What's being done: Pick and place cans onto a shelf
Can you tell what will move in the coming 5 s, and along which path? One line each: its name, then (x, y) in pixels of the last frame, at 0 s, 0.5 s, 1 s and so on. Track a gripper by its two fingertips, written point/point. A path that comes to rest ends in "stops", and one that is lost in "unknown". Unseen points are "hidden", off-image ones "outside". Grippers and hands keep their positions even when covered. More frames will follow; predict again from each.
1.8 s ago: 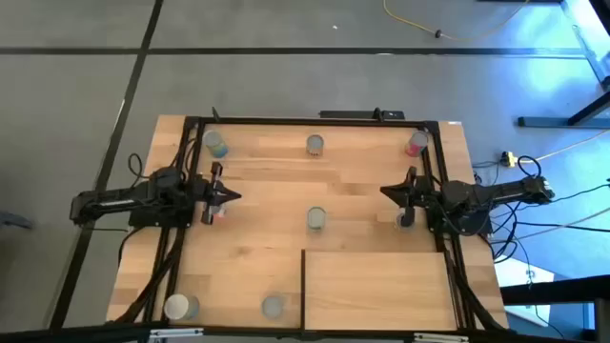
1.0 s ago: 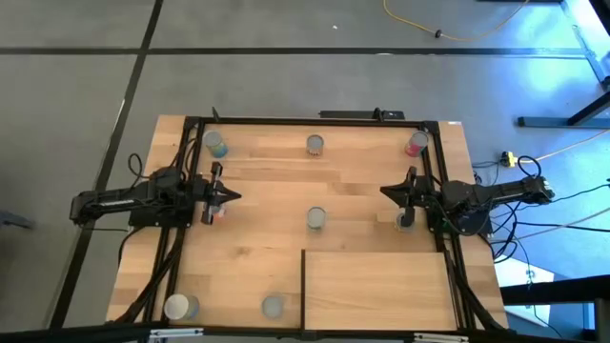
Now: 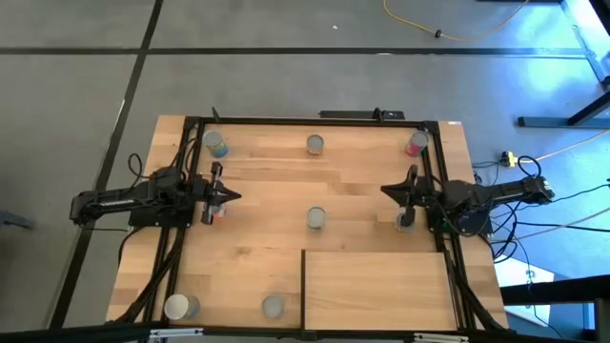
robot's left gripper: (242, 197)/(242, 197) (243, 193)/(243, 193) (230, 167)/(230, 167) (226, 163)/(226, 163) (220, 167)/(220, 167) stops
robot's right gripper: (381, 188)/(381, 187) (396, 162)/(396, 162) (411, 146)/(411, 146) (419, 147)/(420, 147) (415, 150)/(415, 150) (402, 163)/(402, 162) (388, 170)/(389, 168) (386, 169)/(389, 166) (397, 160)/(402, 158) (409, 153)/(414, 152) (407, 148)/(412, 148)

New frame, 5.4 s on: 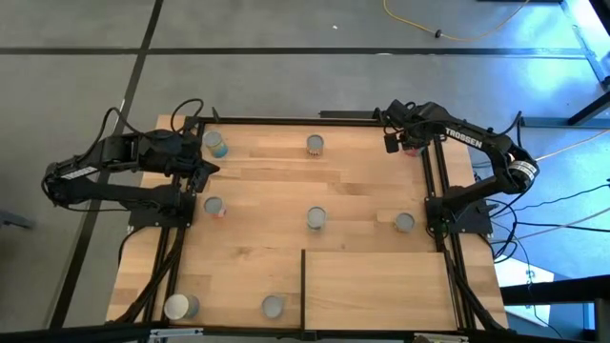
can with pink and green label: (417, 144) (417, 144) (417, 144) (417, 144) (417, 145) (417, 146) (415, 145) (412, 142) hidden hidden (367, 220)
robot's right gripper: (411, 144)/(416, 143) (412, 144)/(417, 143) (412, 142)/(416, 142) (411, 142)/(415, 141) (409, 143)/(414, 142) (411, 142)/(412, 142) (410, 146)/(410, 146) (397, 138)/(397, 138) (379, 141)/(379, 141) (365, 169)/(365, 169) (373, 217)/(373, 217)

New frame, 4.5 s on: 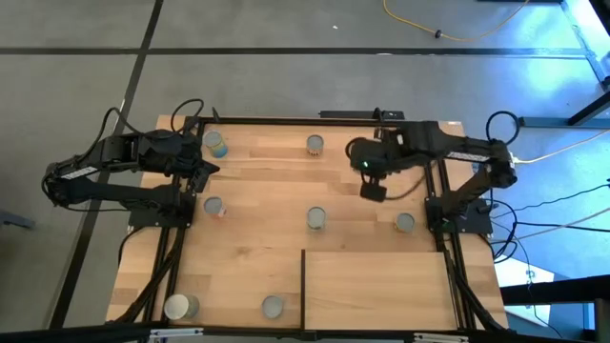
can with pink and green label: hidden (367, 220) (383, 242) (396, 258) (408, 269) (415, 273) (421, 274) (424, 275) stops
robot's left gripper: (221, 169)/(221, 169) (220, 170)/(220, 170) (220, 170)/(220, 170) (220, 170)/(220, 170) (220, 170)/(220, 170) (220, 184)/(220, 184) stops
robot's right gripper: (365, 169)/(365, 169) (373, 217)/(373, 217) (393, 253)/(393, 253) (405, 268)/(405, 268) (413, 276)/(413, 276) (418, 274)/(418, 274) (424, 278)/(424, 278) (426, 280)/(426, 279) (426, 282)/(427, 278) (436, 290)/(437, 284) (435, 291)/(435, 285)

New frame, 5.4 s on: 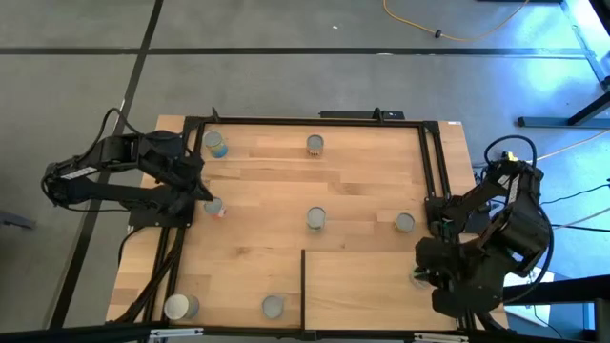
robot's left gripper: (214, 201)/(214, 201) (213, 198)/(213, 198) (234, 186)/(234, 190) (280, 171)/(280, 176) (304, 189)/(305, 193) (313, 205)/(313, 208) (313, 203)/(313, 207) (313, 208)/(314, 212) stops
robot's right gripper: (414, 277)/(414, 272) (397, 253)/(397, 247) (383, 232)/(384, 226) (376, 201)/(378, 196) (374, 193)/(376, 188) stops

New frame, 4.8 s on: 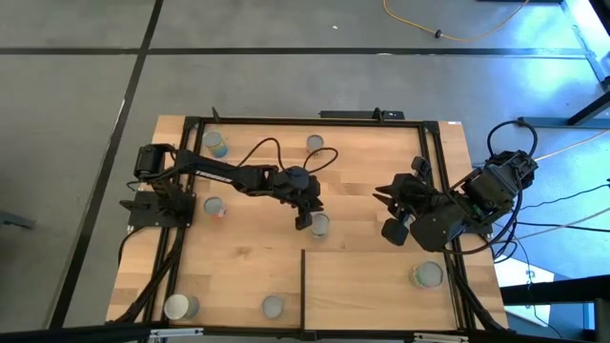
can with pale label: (319, 227) (319, 227) (319, 227) (319, 227) (319, 227) (315, 226) (312, 218) (318, 204) (323, 223) (335, 241) (334, 256)
robot's left gripper: (323, 206)/(324, 209) (317, 208)/(318, 212) (317, 211)/(317, 215) (317, 212)/(317, 216) (316, 213)/(317, 217) (316, 214)/(316, 214) (312, 204)/(312, 204) (323, 189)/(323, 189) (328, 209)/(328, 209) (341, 227)/(341, 227) (339, 247)/(339, 247)
robot's right gripper: (374, 195)/(376, 190) (374, 195)/(376, 190) (374, 197)/(376, 191) (374, 197)/(376, 192) (374, 197)/(376, 192) (374, 197)/(376, 192) (374, 197)/(376, 192) (375, 201)/(376, 196) (379, 218)/(379, 212) (386, 215)/(386, 210) (388, 214)/(387, 208)

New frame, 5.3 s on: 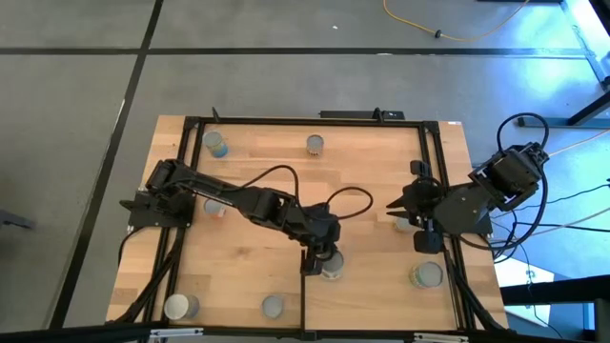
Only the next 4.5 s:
robot's left gripper: (337, 251)/(337, 251) (337, 250)/(337, 252) (338, 251)/(337, 254) (335, 249)/(335, 252) (300, 264)/(300, 264) (312, 266)/(312, 266) (330, 266)/(330, 266) (330, 256)/(330, 256) (308, 245)/(308, 245) (297, 245)/(297, 245)
robot's right gripper: (388, 214)/(387, 208) (388, 214)/(387, 208) (388, 214)/(387, 208) (387, 214)/(387, 209) (387, 215)/(387, 209) (387, 215)/(387, 209) (387, 215)/(387, 209) (389, 224)/(388, 218) (355, 244)/(355, 240) (323, 259)/(323, 258)

